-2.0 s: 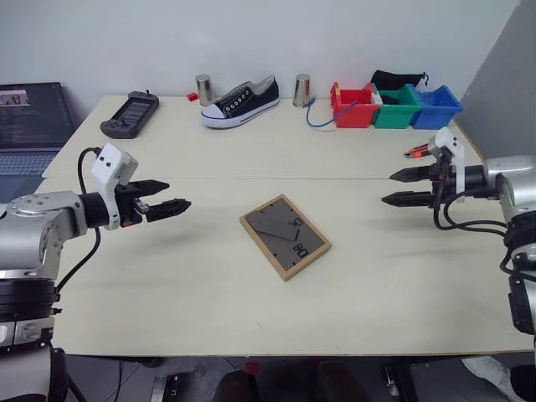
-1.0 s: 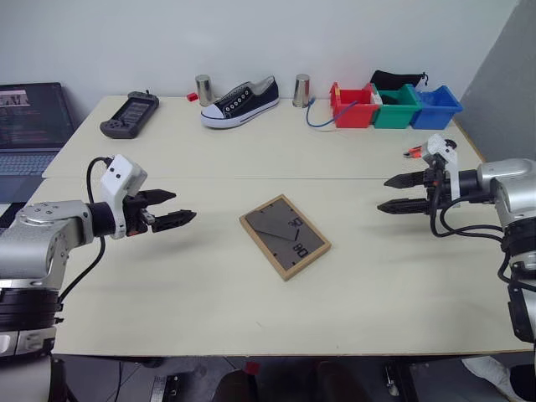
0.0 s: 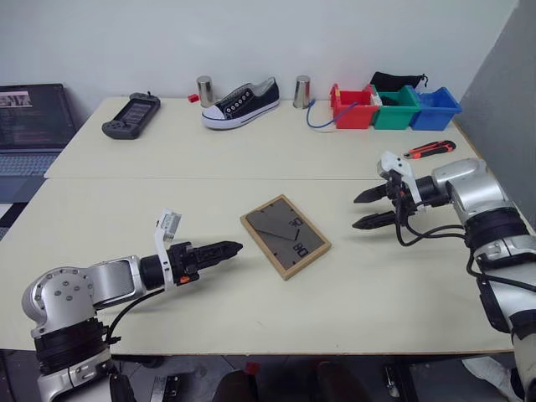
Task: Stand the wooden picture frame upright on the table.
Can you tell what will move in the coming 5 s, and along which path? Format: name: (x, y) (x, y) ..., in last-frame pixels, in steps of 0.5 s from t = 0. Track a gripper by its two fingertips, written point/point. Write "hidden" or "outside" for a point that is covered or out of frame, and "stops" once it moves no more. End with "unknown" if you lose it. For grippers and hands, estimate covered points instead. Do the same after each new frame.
left gripper: (237, 251)/(243, 245) (246, 250)/(251, 243) (251, 252)/(256, 246) (254, 258)/(259, 256) (247, 263)/(253, 270) (257, 257)/(260, 260) (262, 251)/(265, 254) (261, 247)/(263, 250) (261, 246)/(263, 248) (259, 243)/(260, 245) (239, 249)/(242, 250)
right gripper: (353, 201)/(352, 225) (338, 215)/(336, 222) (329, 221)/(328, 223) (326, 227)/(325, 229) (329, 231)/(328, 234) (327, 238)/(326, 240) (328, 247)/(328, 250) (324, 258)/(324, 262) (327, 263)/(326, 266) (324, 263)/(323, 266) (344, 256)/(344, 261)

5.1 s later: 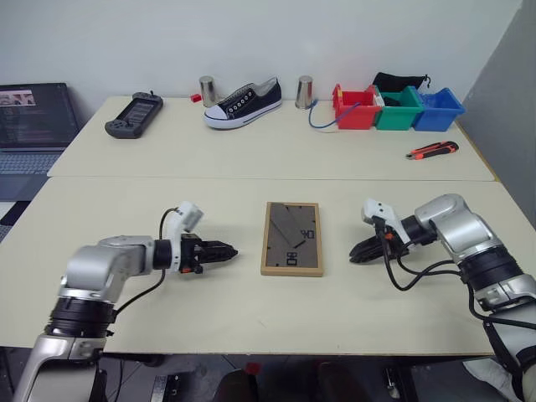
wooden picture frame: (292, 239) (292, 239) (292, 239) (292, 238) (288, 236) (287, 232) (290, 228) (288, 223) (289, 220) (287, 222) (292, 225)
left gripper: (234, 251)/(238, 252) (238, 242)/(246, 236) (247, 249)/(255, 244) (261, 246)/(268, 242) (272, 250)/(280, 241) (281, 256)/(287, 247) (280, 251)/(284, 246) (277, 246)/(281, 241) (278, 247)/(283, 242) (277, 248)/(282, 243) (281, 251)/(286, 246)
right gripper: (349, 255)/(349, 260) (335, 248)/(334, 253) (330, 253)/(329, 255) (322, 248)/(321, 250) (317, 246)/(316, 249) (314, 246)/(313, 249) (318, 247)/(317, 249) (328, 236)/(328, 240) (316, 196)/(317, 205) (300, 198)/(295, 206) (293, 196)/(288, 204)

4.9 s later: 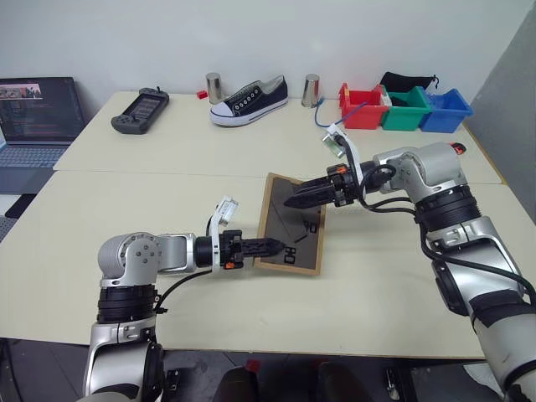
wooden picture frame: (291, 224) (293, 226) (294, 226) (291, 202) (278, 188) (287, 193) (296, 201) (300, 197) (304, 200) (306, 202) (308, 203)
left gripper: (281, 250)/(286, 246) (281, 251)/(286, 247) (282, 251)/(287, 247) (277, 230)/(282, 225) (267, 212)/(272, 207) (275, 215)/(280, 210) (285, 224)/(290, 219) (288, 220)/(293, 215) (291, 225)/(296, 220) (293, 226)/(298, 221) (296, 228)/(301, 223)
right gripper: (290, 194)/(284, 203) (307, 202)/(302, 206) (316, 203)/(315, 210) (357, 212)/(360, 236) (348, 190)/(348, 234) (329, 202)/(328, 239) (310, 207)/(309, 240) (307, 215)/(308, 224) (309, 212)/(310, 221) (311, 214)/(312, 223) (313, 216)/(314, 225)

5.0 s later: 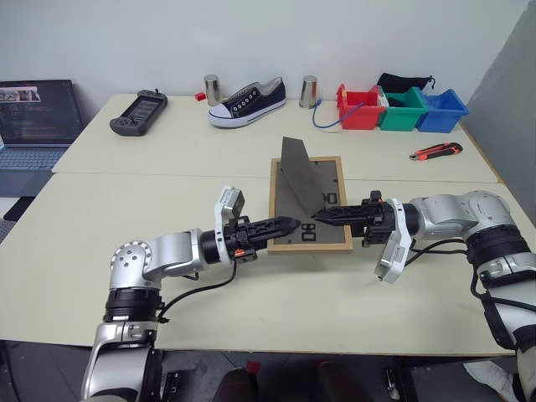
wooden picture frame: (308, 203) (309, 208) (317, 182) (296, 152) (287, 181) (280, 185) (277, 199) (280, 198) (281, 199) (283, 199) (286, 199)
left gripper: (296, 228)/(301, 223) (286, 234)/(292, 211) (243, 222)/(251, 214) (232, 218)/(240, 209) (224, 220)/(232, 214) (217, 210)/(227, 221) (204, 210)/(219, 231) (207, 208)/(225, 229) (206, 206)/(223, 228) (197, 204)/(218, 224) (182, 203)/(210, 218)
right gripper: (313, 216)/(314, 225) (314, 219)/(315, 228) (321, 185)/(320, 195) (305, 145)/(298, 159) (296, 167)/(291, 171) (289, 169)/(284, 173) (286, 184)/(281, 188) (289, 186)/(284, 194) (299, 193)/(295, 210) (343, 195)/(335, 214) (370, 196)/(352, 217)

